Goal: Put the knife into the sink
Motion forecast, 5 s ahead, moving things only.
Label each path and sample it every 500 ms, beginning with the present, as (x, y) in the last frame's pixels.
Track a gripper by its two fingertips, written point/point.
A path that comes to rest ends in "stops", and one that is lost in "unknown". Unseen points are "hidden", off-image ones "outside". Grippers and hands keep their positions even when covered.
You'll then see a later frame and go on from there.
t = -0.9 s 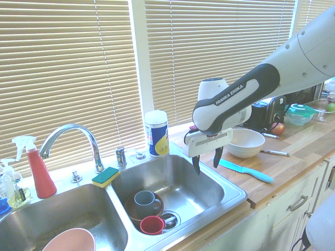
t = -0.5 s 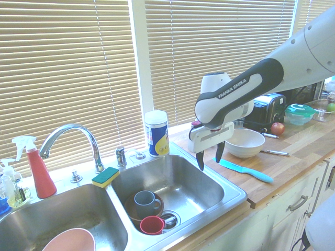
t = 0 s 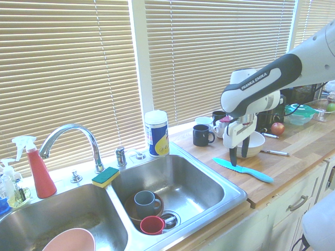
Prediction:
blue plastic knife: (243, 170) (243, 170) (243, 170) (243, 170) (243, 170) (243, 171) (242, 171) (236, 167) (231, 159) (214, 162) (197, 168)
robot gripper: (234, 167)/(244, 158) (245, 177)/(255, 168) (245, 179)/(254, 169) (244, 180)/(253, 170) (244, 179)/(252, 171) (247, 177)/(251, 173) (247, 176)/(250, 173) (241, 172)/(245, 169) (236, 163)/(241, 160) (220, 166)/(224, 162) (202, 173)/(207, 169)

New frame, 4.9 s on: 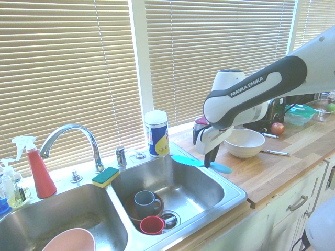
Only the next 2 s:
blue plastic knife: (202, 164) (185, 181) (178, 196) (173, 207) (171, 211)
robot gripper: (207, 168)/(211, 164) (189, 186)/(193, 182) (181, 201)/(185, 198) (176, 215)/(181, 211) (175, 223)/(181, 219)

